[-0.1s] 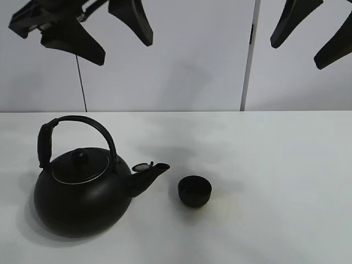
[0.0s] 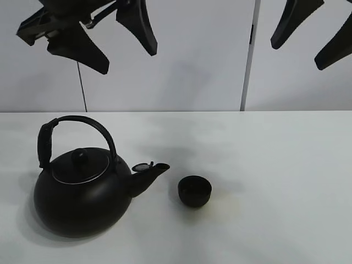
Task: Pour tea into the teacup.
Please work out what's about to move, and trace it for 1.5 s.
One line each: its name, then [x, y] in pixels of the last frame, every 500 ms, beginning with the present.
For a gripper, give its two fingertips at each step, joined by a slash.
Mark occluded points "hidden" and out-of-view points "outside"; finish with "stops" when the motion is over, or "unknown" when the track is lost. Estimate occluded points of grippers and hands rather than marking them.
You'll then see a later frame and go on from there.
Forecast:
left gripper: [106, 73]/[154, 54] [99, 78]/[147, 56] [94, 82]/[142, 57] [94, 82]/[142, 57]
right gripper: [274, 48]/[318, 69] [279, 56]/[326, 77] [283, 63]/[332, 83] [283, 63]/[332, 83]

